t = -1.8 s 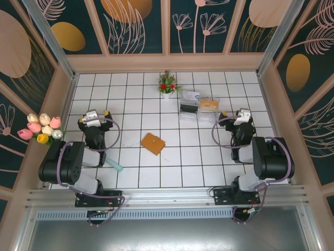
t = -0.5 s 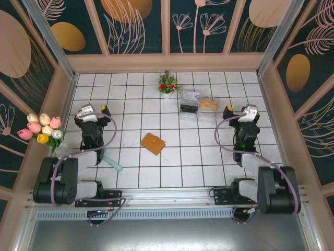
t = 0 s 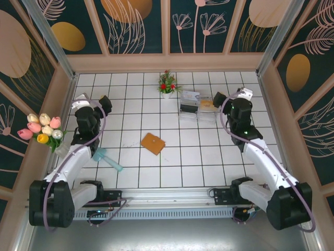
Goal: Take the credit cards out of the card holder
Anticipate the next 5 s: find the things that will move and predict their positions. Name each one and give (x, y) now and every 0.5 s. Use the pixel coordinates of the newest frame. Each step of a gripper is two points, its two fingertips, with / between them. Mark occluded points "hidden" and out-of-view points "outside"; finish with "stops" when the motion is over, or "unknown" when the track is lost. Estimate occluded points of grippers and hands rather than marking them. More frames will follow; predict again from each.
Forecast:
robot's left gripper: (85, 105)/(102, 95) (112, 112)/(125, 104) (134, 138)/(142, 131) (142, 145)/(147, 140) (149, 136)/(153, 133) (147, 137)/(151, 134) (149, 144)/(151, 142) (152, 144)/(153, 144) stops
robot's right gripper: (218, 95)/(237, 100) (167, 117)/(185, 115) (159, 133)/(173, 133) (158, 135)/(168, 136) (160, 138)/(168, 139) (158, 137)/(164, 137) (156, 140)/(161, 140) (156, 141)/(162, 140) (156, 141)/(162, 141) (158, 140)/(160, 140) (163, 140)/(164, 140)

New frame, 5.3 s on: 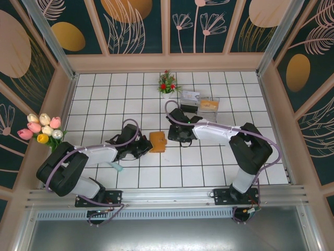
robot's left gripper: (152, 145)/(153, 145) (152, 145)/(152, 145) (152, 145)/(152, 145) (152, 145)/(152, 145) (148, 144)/(152, 142) (144, 136)/(155, 130) (149, 134)/(155, 131) (150, 134)/(154, 132) (153, 135)/(154, 134) (153, 132)/(154, 132) (153, 131)/(153, 131)
robot's right gripper: (170, 138)/(176, 139) (155, 137)/(166, 136) (159, 140)/(168, 140) (167, 142)/(172, 142) (169, 141)/(169, 141) (166, 131)/(167, 131) (162, 132)/(162, 132) (161, 132)/(162, 132) (167, 131)/(167, 131) (176, 127)/(186, 129) (167, 122)/(168, 122)

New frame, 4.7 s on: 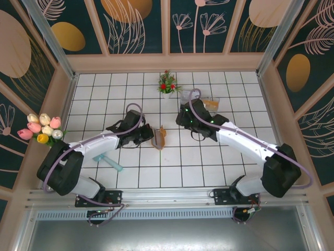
robot's left gripper: (153, 133)/(153, 133) (153, 131)/(153, 131) (153, 133)/(153, 132) (145, 136)/(151, 134) (154, 124)/(155, 123) (152, 140)/(152, 140) stops
robot's right gripper: (178, 121)/(187, 123) (159, 129)/(159, 129) (163, 136)/(163, 136) (164, 137)/(168, 138) (163, 137)/(167, 138) (162, 138)/(164, 139) (164, 140)/(166, 140) (161, 140)/(163, 140) (159, 139)/(161, 140) stops

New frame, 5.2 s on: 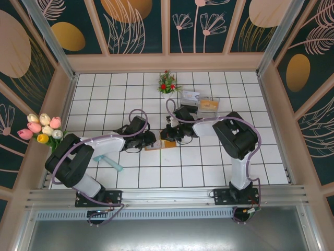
white credit card with black stripe: (155, 140) (156, 139) (158, 139) (158, 139) (158, 139) (159, 140) (163, 135) (166, 124) (166, 117) (167, 114) (165, 109)
robot's left gripper: (151, 139)/(154, 138) (149, 140)/(153, 138) (148, 139)/(149, 138) (154, 138)/(154, 138) (153, 138)/(153, 138) (153, 138)/(153, 138) (150, 139)/(154, 137) (150, 122)/(160, 116) (159, 116)/(163, 113) (164, 111)/(164, 110) (163, 104)/(163, 104)
robot's right gripper: (159, 140)/(160, 140) (162, 139)/(163, 139) (161, 139)/(163, 140) (160, 139)/(163, 140) (160, 139)/(162, 140) (161, 139)/(162, 140) (167, 136)/(167, 136) (171, 125)/(171, 125) (172, 118)/(172, 118) (172, 116)/(172, 116) (172, 111)/(173, 115)

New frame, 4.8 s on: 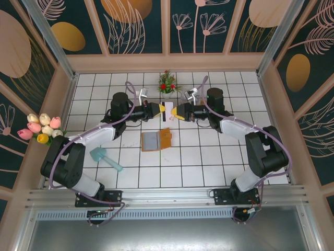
white credit card with black stripe: (168, 112) (162, 105) (158, 100) (158, 100) (158, 99) (174, 88) (186, 87) (191, 92) (190, 95) stops
robot's left gripper: (165, 107)/(165, 107) (157, 97)/(157, 97) (154, 96)/(154, 96) (154, 95)/(154, 95) (154, 98)/(154, 95) (142, 115)/(151, 105) (139, 119)/(151, 109) (140, 119)/(152, 110) (141, 120)/(153, 111) stops
robot's right gripper: (172, 114)/(172, 115) (169, 107)/(171, 112) (167, 101)/(167, 105) (164, 104)/(164, 107) (162, 105)/(162, 105) (178, 93)/(178, 93) (189, 92)/(190, 91) (195, 94)/(195, 94) stops

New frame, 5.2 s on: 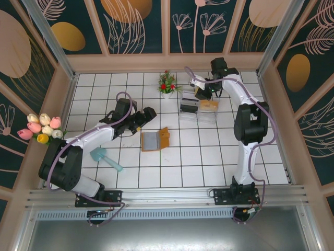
robot's left gripper: (143, 123)/(155, 113) (143, 123)/(154, 113) (137, 128)/(150, 119) (136, 136)/(149, 127) (141, 139)/(151, 132) (145, 140)/(150, 137) (147, 139)/(150, 137) (147, 140)/(152, 137) (154, 139)/(158, 137) (148, 134)/(153, 131) (143, 141)/(151, 137)
robot's right gripper: (194, 96)/(194, 94) (194, 93)/(195, 89) (182, 90)/(185, 86) (164, 116)/(169, 114) (156, 136)/(161, 137) (160, 142)/(165, 143) stops

